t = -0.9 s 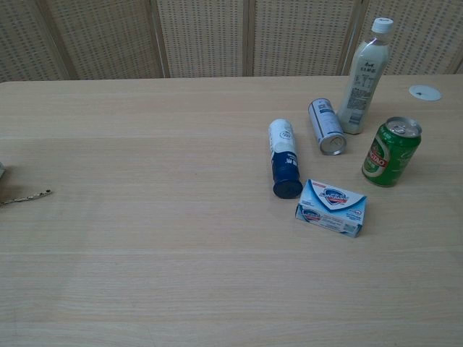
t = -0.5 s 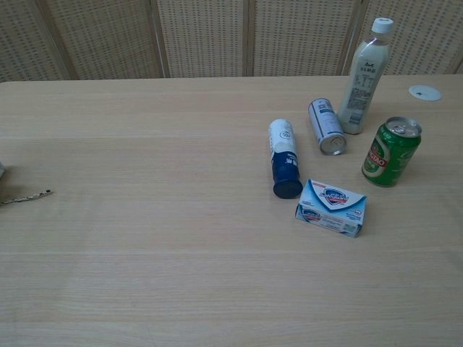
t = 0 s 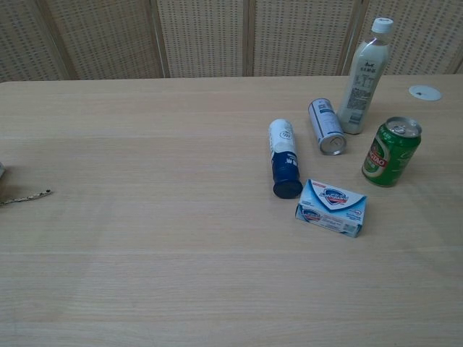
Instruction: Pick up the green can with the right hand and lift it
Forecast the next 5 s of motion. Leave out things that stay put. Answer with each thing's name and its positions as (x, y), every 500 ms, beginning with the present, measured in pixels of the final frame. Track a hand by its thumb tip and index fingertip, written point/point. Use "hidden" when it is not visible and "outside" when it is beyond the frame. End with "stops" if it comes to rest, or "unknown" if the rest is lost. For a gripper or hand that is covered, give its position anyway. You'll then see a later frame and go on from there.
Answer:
green beer can: (391, 152) (391, 152) (391, 152) (391, 152) (391, 152) (391, 152) (391, 151) (388, 150) (384, 150) (389, 147) (409, 127)
right robot hand: outside (430, 132)/(428, 82) (407, 129)/(413, 88) (402, 131)/(407, 90) (401, 139)/(407, 100) (394, 149)/(403, 111) (381, 158)/(392, 116) (373, 164)/(380, 115) (365, 163)/(371, 114) (373, 159)/(375, 117) (392, 140)/(400, 99)

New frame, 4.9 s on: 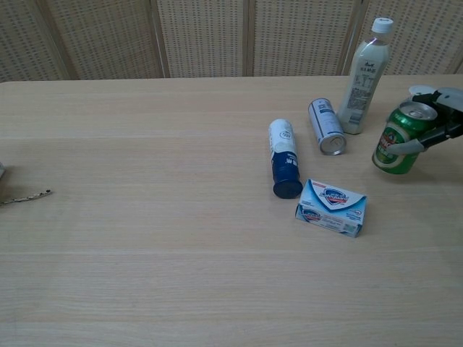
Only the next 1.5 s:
green beer can: (404, 137) (426, 87) (423, 39) (421, 1)
right robot hand: (387, 150)/(398, 106) (409, 102)/(407, 70) outside outside

